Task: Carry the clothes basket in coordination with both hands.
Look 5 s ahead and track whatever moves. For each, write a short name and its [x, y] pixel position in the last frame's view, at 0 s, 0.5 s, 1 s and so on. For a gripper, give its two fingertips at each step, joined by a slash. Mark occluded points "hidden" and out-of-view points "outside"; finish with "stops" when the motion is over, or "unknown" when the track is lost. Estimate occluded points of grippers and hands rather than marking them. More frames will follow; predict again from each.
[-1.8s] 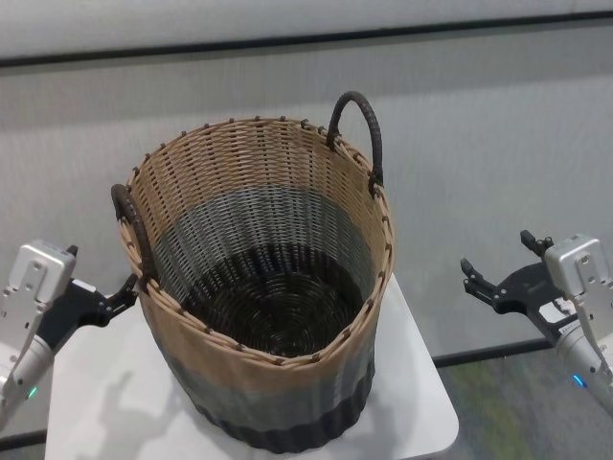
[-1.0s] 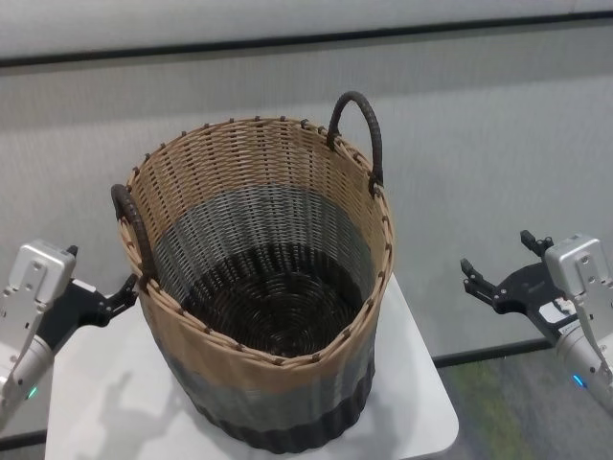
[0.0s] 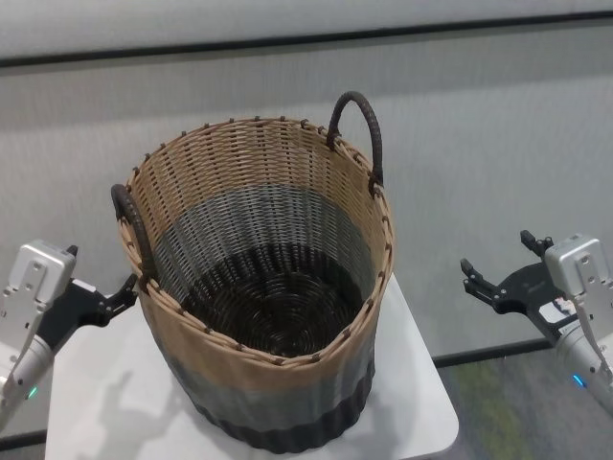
robot's left gripper: [76, 237]/[133, 265] [58, 234]/[116, 261] [27, 217]/[88, 240] [26, 195]/[89, 218] [45, 192]/[108, 216] [72, 198]/[133, 221] [93, 202]/[153, 224] [120, 209]/[178, 232] [123, 212]/[180, 235] [108, 208]/[166, 229] [99, 203]/[157, 223]
robot's right gripper: [463, 265]/[516, 238] [465, 260]/[519, 233] [463, 238]/[518, 212] [460, 212]/[513, 191] [454, 196]/[508, 173] [445, 185]/[499, 162] [435, 171]/[489, 150] [420, 157]/[473, 137] [400, 151]/[451, 131] [385, 152]/[436, 132] [372, 150]/[421, 130]

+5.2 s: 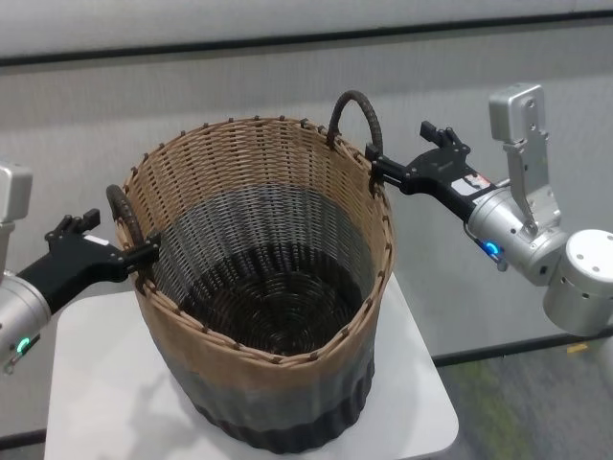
wicker clothes basket: [259, 276] [254, 277] [252, 278] [252, 278] [253, 278] [253, 278] [253, 278] [252, 278] [249, 279] [246, 279] [243, 277]
robot's left gripper: [97, 202]/[155, 221] [89, 199]/[147, 218] [87, 200]/[144, 218] [88, 200]/[145, 218] [88, 200]/[145, 217] [87, 200]/[144, 218] [87, 200]/[144, 218] [89, 200]/[143, 217] [96, 202]/[137, 215] [105, 206]/[126, 212] [109, 208]/[120, 212]
robot's right gripper: [366, 149]/[415, 129] [351, 144]/[398, 123] [341, 141]/[388, 119] [339, 140]/[385, 119] [339, 141]/[385, 119] [339, 141]/[385, 120] [339, 141]/[385, 120] [341, 140]/[383, 121] [347, 137]/[376, 123] [357, 134]/[369, 128] [362, 133]/[367, 131]

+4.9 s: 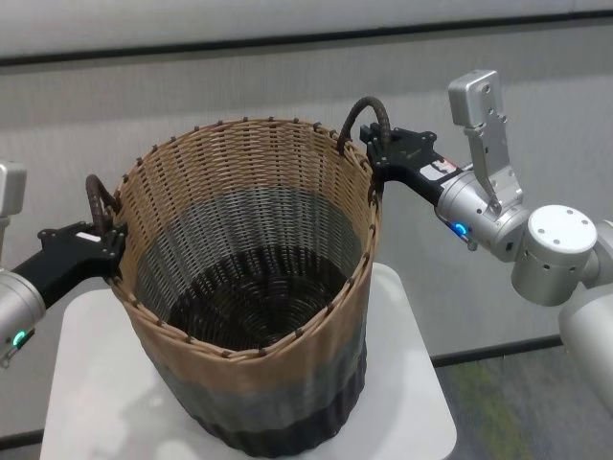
wicker clothes basket: [244, 278] [239, 272] [235, 266] [229, 250] [225, 234] stops
robot's left gripper: [109, 208]/[120, 212] [107, 207]/[118, 210] [99, 193]/[110, 197] [88, 167]/[100, 172] [78, 154]/[90, 160] stops
robot's right gripper: [361, 133]/[367, 131] [362, 132]/[366, 129] [356, 127]/[361, 124] [356, 108]/[361, 105] [358, 93]/[363, 89] stops

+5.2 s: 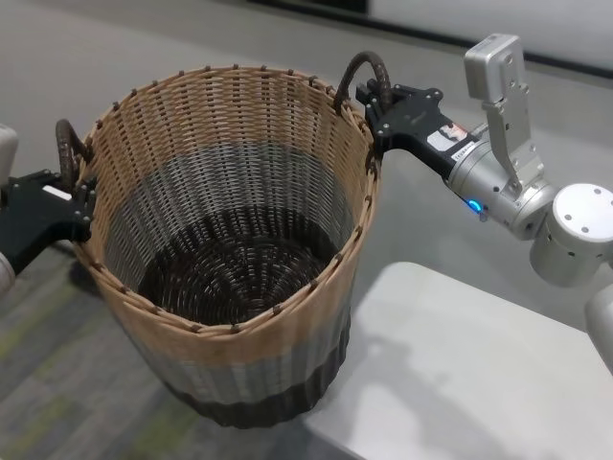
wicker clothes basket: [224, 235] [224, 236] [224, 236] [224, 236] [224, 236] [225, 236] [225, 237] [223, 252] [216, 284] [209, 305] [205, 317]
robot's left gripper: [77, 155]/[89, 161] [77, 155]/[89, 161] [77, 155]/[89, 161] [77, 155]/[89, 161] [77, 155]/[89, 161] [77, 155]/[89, 161] [77, 156]/[89, 161] [79, 170]/[91, 175] [81, 197]/[92, 202] [79, 214]/[90, 219] [81, 226]/[92, 231]
robot's right gripper: [358, 91]/[363, 88] [358, 91]/[363, 88] [358, 91]/[363, 88] [358, 91]/[363, 88] [358, 91]/[363, 88] [358, 91]/[363, 88] [358, 92]/[363, 88] [349, 107]/[354, 104] [330, 141]/[334, 138] [320, 165]/[324, 162] [315, 180]/[319, 177]

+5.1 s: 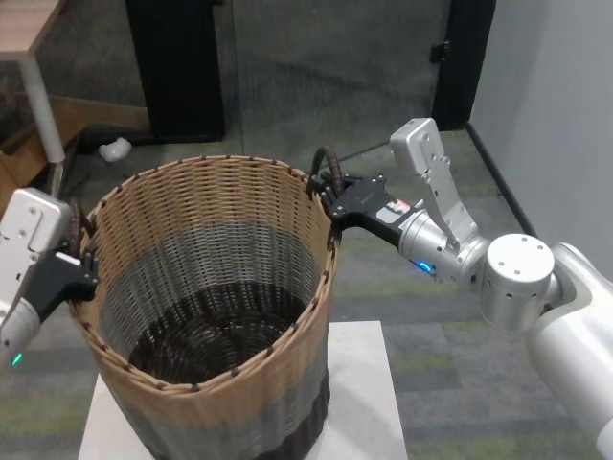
wicker clothes basket: [204, 319] [208, 324] [212, 329] stops
robot's left gripper: [83, 229]/[94, 234] [91, 249]/[101, 254] [92, 256]/[102, 260] [92, 253]/[102, 258] [91, 251]/[104, 257] [83, 245]/[114, 260] [73, 241]/[124, 265] [68, 239]/[124, 265] [60, 225]/[119, 250] [49, 174]/[113, 203] [42, 111]/[111, 146]
robot's right gripper: [314, 183]/[318, 180] [312, 193]/[316, 190] [313, 194]/[316, 191] [313, 193]/[317, 190] [313, 193]/[317, 190] [307, 195]/[320, 186] [298, 200]/[326, 180] [294, 204]/[332, 176] [300, 197]/[339, 167] [308, 156]/[351, 127] [321, 94]/[370, 66]

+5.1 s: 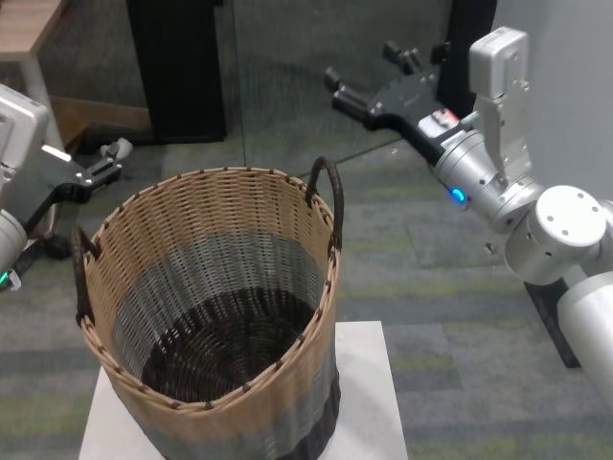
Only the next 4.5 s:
wicker clothes basket: [214, 330] [214, 330] [179, 337] [99, 360] [47, 382] [21, 395] hidden hidden hidden hidden

